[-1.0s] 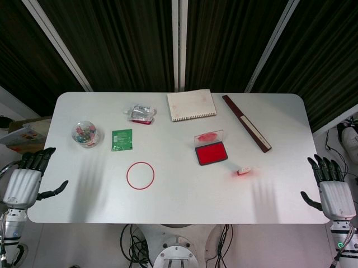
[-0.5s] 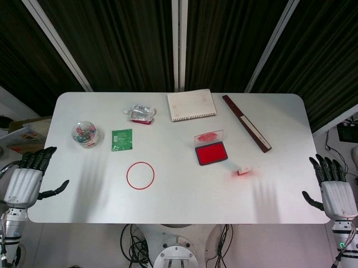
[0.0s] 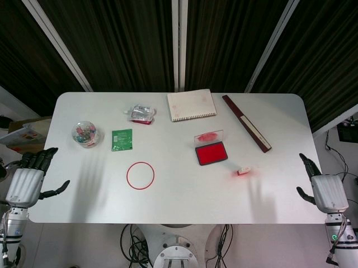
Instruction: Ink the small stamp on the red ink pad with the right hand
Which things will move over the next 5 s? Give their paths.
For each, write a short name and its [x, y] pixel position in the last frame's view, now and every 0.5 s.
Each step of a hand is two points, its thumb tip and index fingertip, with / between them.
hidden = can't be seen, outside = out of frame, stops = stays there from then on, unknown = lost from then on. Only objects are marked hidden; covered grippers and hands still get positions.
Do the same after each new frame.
small white stamp with red tip: [243, 171] [243, 171] [243, 171] [243, 171] [243, 171] [243, 171] [244, 169] [233, 157] [220, 153] [218, 151] [217, 151]
left robot hand: [70, 180]/[58, 148] [69, 181]/[57, 149] [65, 182]/[53, 150] [65, 182]/[53, 150] [65, 182]/[52, 150] [64, 182]/[51, 150] [64, 181]/[52, 150] [62, 181]/[50, 150] [60, 181]/[48, 150] stops
right robot hand: [297, 188]/[300, 154] [262, 180]/[251, 151] [247, 177]/[236, 155] [245, 175]/[240, 162] [244, 174]/[240, 166] [243, 174]/[241, 167] [244, 171]/[242, 166] [231, 160]/[230, 154] [219, 156]/[216, 150] [216, 155]/[214, 149] [215, 155]/[213, 149]

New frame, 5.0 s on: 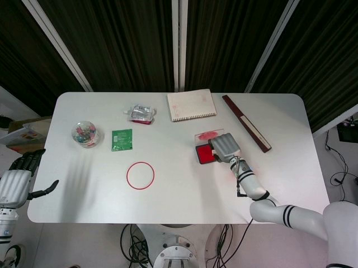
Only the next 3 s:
small white stamp with red tip: [217, 151] [235, 160] [247, 173] [245, 173] stops
right robot hand: [215, 155]/[213, 149] [232, 163]/[231, 157] [245, 176]/[244, 170] [243, 175]/[242, 170] [244, 175]/[242, 169] [248, 176]/[243, 163] [262, 176]/[254, 145]

